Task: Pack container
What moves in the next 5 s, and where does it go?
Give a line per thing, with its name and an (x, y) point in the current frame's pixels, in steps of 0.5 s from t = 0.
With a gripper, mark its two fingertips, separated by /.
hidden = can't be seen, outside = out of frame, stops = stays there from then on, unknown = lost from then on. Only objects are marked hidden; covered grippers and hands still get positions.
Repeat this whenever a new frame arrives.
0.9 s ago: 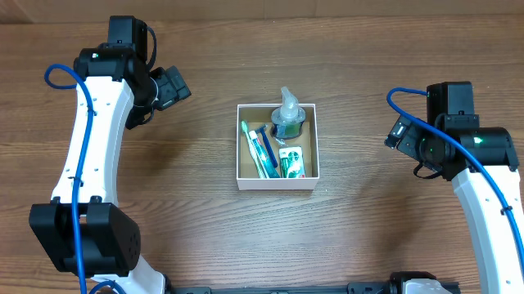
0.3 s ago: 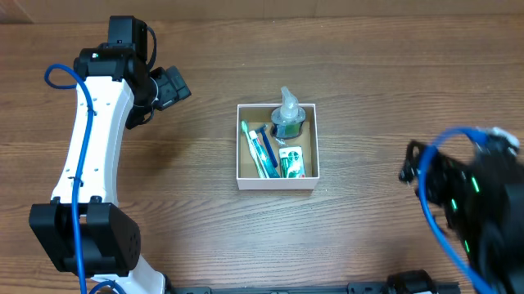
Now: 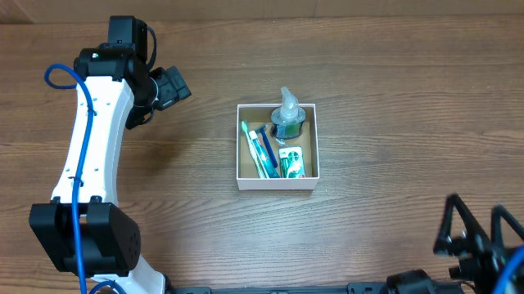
robot's left gripper: (145, 116)/(182, 94) (145, 116)/(182, 94) (145, 116)/(182, 94) (145, 116)/(182, 94) (145, 116)/(182, 94) (145, 116)/(182, 94) (139, 110)/(177, 86) (53, 177)/(105, 159) outside outside (71, 228)/(125, 226)
robot's right gripper: (451, 196)/(495, 206) (402, 158)/(439, 158) (380, 162)/(420, 165) stops

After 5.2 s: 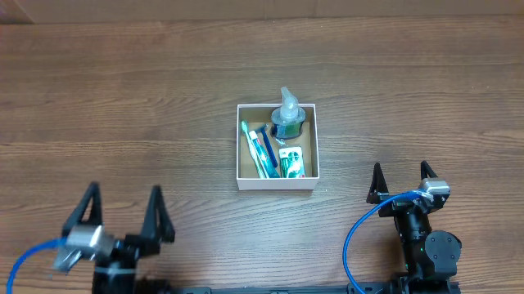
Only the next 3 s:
robot's left gripper: (98, 181)/(154, 184) (139, 169)/(183, 171) (142, 173)/(184, 174) stops

